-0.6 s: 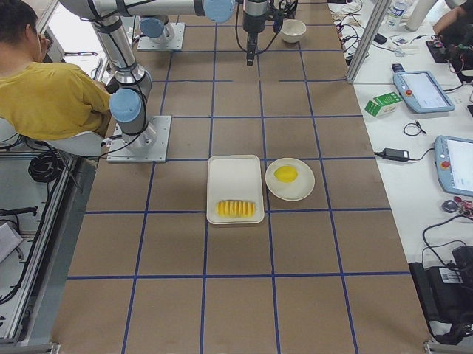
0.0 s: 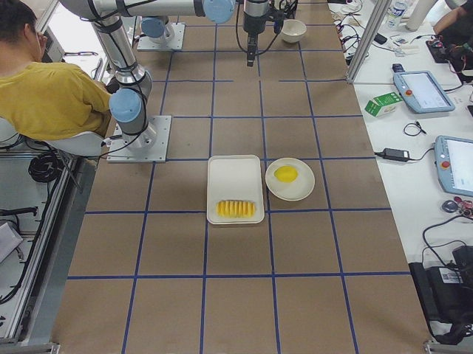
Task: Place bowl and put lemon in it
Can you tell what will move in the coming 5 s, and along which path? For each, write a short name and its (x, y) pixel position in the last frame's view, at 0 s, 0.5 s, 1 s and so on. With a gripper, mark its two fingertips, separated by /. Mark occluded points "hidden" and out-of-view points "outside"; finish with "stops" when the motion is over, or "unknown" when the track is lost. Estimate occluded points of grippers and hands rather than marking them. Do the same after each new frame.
white bowl: (293, 31) (293, 31) (293, 31) (293, 31) (293, 30) (291, 35) (290, 39) hidden hidden hidden (264, 72)
yellow lemon: (286, 174) (286, 174) (286, 174) (286, 174) (286, 174) (286, 175) (284, 165) (281, 143) (279, 120) (276, 95) (273, 71)
left gripper: (250, 66)/(250, 63) (264, 98)/(264, 93) (279, 129)/(279, 124) (290, 157)/(290, 151) (290, 173)/(289, 166) (289, 181)/(288, 173) (286, 171)/(286, 163) (283, 148)/(283, 141) (279, 124)/(279, 118) (276, 100)/(276, 94) (273, 75)/(273, 69)
right gripper: outside outside outside (292, 28)/(292, 24) (292, 26)/(292, 23) (289, 30)/(290, 27) (282, 41)/(282, 38) (271, 54)/(271, 51) (263, 64)/(263, 61) outside outside

